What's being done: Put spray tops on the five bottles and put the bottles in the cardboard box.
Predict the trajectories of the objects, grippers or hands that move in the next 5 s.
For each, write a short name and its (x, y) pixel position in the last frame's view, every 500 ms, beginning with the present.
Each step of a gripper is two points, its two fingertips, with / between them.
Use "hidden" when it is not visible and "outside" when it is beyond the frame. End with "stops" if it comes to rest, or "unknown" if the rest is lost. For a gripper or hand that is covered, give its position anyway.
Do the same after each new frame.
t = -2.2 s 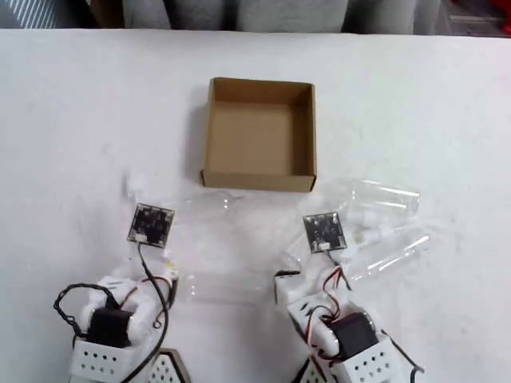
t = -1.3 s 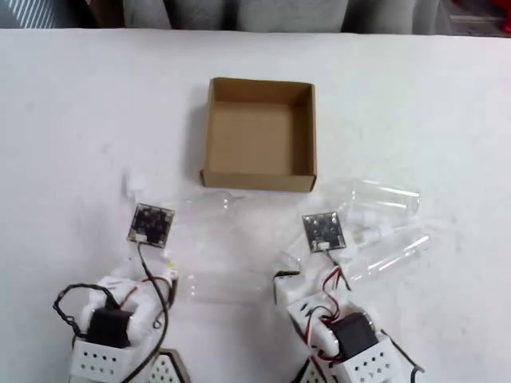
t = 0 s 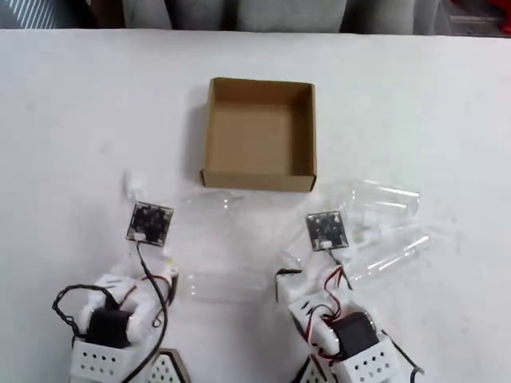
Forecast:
clear plastic bottle: (200, 208) (200, 208) (200, 208) (200, 208) (200, 208) (200, 208) (200, 208) (202, 212) (167, 210) (107, 203) (46, 197)
clear plastic bottle: (313, 233) (321, 216) stops
left gripper: (167, 257)/(157, 254) (156, 198)/(149, 197) (162, 188)/(154, 181) (202, 221)/(190, 195) (216, 228)/(206, 196) (220, 227)/(208, 192) (221, 229)/(208, 193) (221, 236)/(213, 199) (188, 230)/(174, 196) (133, 215)/(104, 188) (78, 200)/(34, 180)
right gripper: (293, 268)/(303, 265) (304, 252)/(334, 253) (305, 251)/(348, 251) (305, 251)/(348, 251) (305, 251)/(348, 251) (305, 251)/(348, 251) (305, 251)/(348, 251) (305, 251)/(348, 251) (306, 241)/(351, 240) (308, 223)/(357, 220) (310, 206)/(362, 200)

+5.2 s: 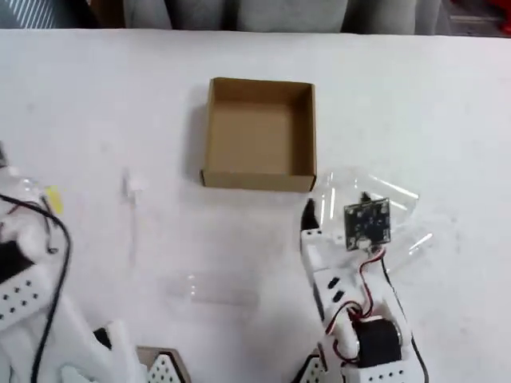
clear plastic bottle: (22, 194) hidden hidden hidden hidden hidden (85, 189) (130, 199) (176, 209) stops
left gripper: (56, 194)/(6, 177) (19, 189)/(1, 199) outside outside outside outside (100, 162)/(57, 165) (150, 181)/(108, 178) (200, 199)/(160, 191) stops
right gripper: (311, 199)/(364, 192) (207, 205)/(254, 178) (142, 199)/(177, 176) (126, 196)/(157, 176) (125, 191)/(149, 175) (146, 174)/(160, 166) (201, 128)/(217, 121) outside outside outside outside

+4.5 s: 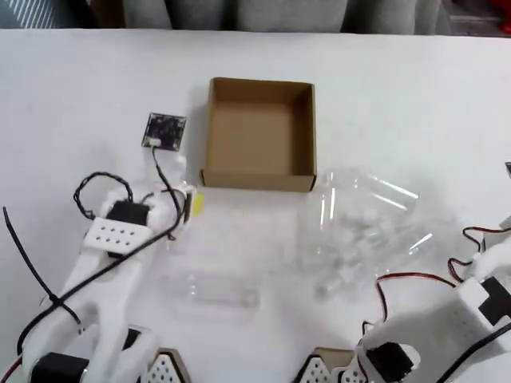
clear plastic bottle: (176, 209) (176, 209) (176, 209) (176, 209) (181, 191) (191, 174) (217, 177) (238, 181) (241, 184) (244, 188) (244, 188)
white spray top: hidden hidden hidden hidden hidden hidden hidden (348, 78) (313, 72) (278, 65) (270, 83)
left gripper: (200, 199)/(160, 191) (201, 200)/(161, 191) (201, 200)/(161, 191) (201, 200)/(161, 191) (208, 184)/(166, 174) (221, 169)/(177, 157) (251, 169)/(205, 154) (276, 171)/(229, 153) (279, 178)/(234, 158) (281, 184)/(239, 163) (281, 184)/(240, 162)
right gripper: outside outside outside outside outside outside outside (327, 82)/(361, 80) (291, 72)/(328, 66) (255, 61)/(294, 53) (249, 78)/(284, 69)

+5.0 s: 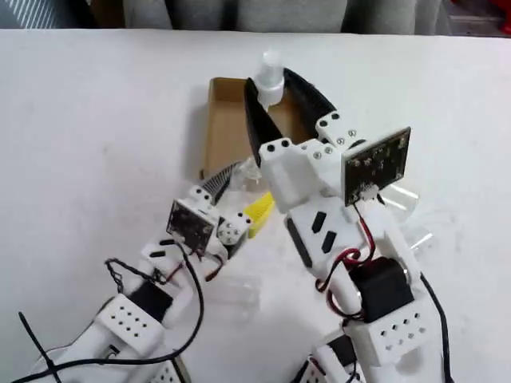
clear plastic bottle: (244, 188) (244, 188) (244, 188) (244, 188) (244, 188) (245, 188) (243, 186) (217, 165) (220, 103) (241, 84) (237, 80)
white spray top: (270, 83) (267, 119) (265, 154) (264, 156) (256, 156) (261, 157) (259, 155) (229, 128) (230, 57) (249, 43) (242, 42)
left gripper: (281, 184)/(240, 162) (281, 184)/(240, 163) (282, 184)/(240, 164) (282, 184)/(240, 164) (281, 184)/(239, 164) (280, 182)/(239, 164) (278, 181)/(235, 162) (254, 153)/(207, 138) (255, 89)/(207, 77) (271, 69)/(232, 61) (263, 64)/(228, 59)
right gripper: (249, 78)/(284, 69) (248, 114)/(282, 107) (246, 151)/(280, 144) (244, 154)/(278, 149) (238, 157)/(269, 149) (240, 165)/(302, 148) (281, 167)/(344, 151) (336, 207)/(387, 204) (348, 232)/(384, 234) (344, 237)/(370, 239) (342, 238)/(362, 239)

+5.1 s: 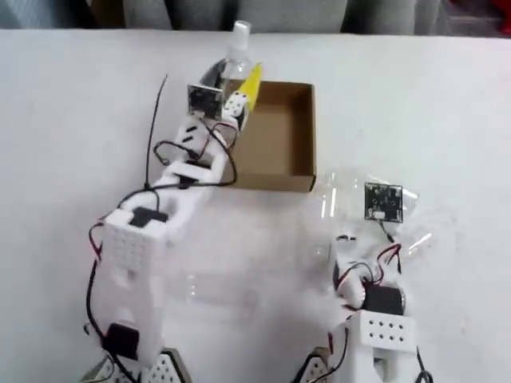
clear plastic bottle: (235, 80) (236, 81) (235, 82) (228, 90) stops
white spray top: (240, 41) (240, 44) (240, 45) (233, 56) stops
left gripper: (260, 63)/(226, 58) (257, 65)/(225, 61) (260, 69)/(223, 63) (263, 79)/(212, 68) (260, 77)/(212, 69) (253, 73)/(211, 69) (252, 68)/(205, 63) (255, 88)/(203, 76) (208, 136)/(152, 127) (105, 177)/(61, 174) (87, 205)/(49, 208)
right gripper: (342, 238)/(361, 239) (340, 238)/(356, 239) (340, 238)/(356, 239) (340, 238)/(356, 239) (340, 236)/(355, 238) (341, 234)/(353, 235) (341, 234)/(353, 235) (341, 234)/(352, 235) (338, 237)/(350, 235) (321, 250)/(331, 245) (254, 291)/(255, 278)

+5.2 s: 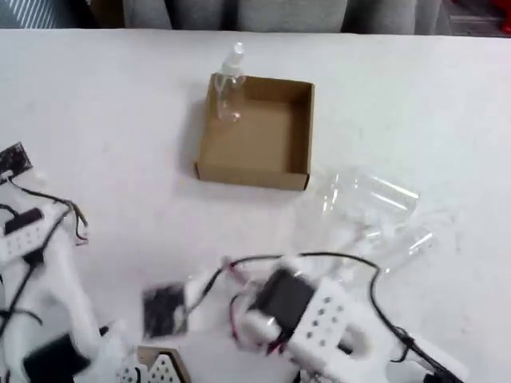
clear plastic bottle: hidden hidden (215, 282) (211, 249) (205, 231) (202, 228) (201, 227) (201, 227) (200, 227) (185, 229) (171, 231)
left gripper: (80, 217)/(44, 222) (79, 216)/(44, 220) (79, 215)/(44, 219) (79, 215)/(44, 219) (90, 212)/(53, 214) (143, 208)/(98, 206) (218, 206)/(164, 199) (226, 221)/(176, 231) (219, 217)/(171, 231) (209, 219)/(166, 224) (200, 221)/(161, 218)
right gripper: (228, 307)/(224, 292) (214, 302)/(211, 280) (201, 291)/(203, 263) (188, 252)/(211, 230) (199, 220)/(230, 200) (236, 198)/(270, 182) (279, 180)/(319, 168) (279, 180)/(319, 168) (280, 180)/(319, 168) (341, 185)/(379, 180) (401, 189)/(438, 193)

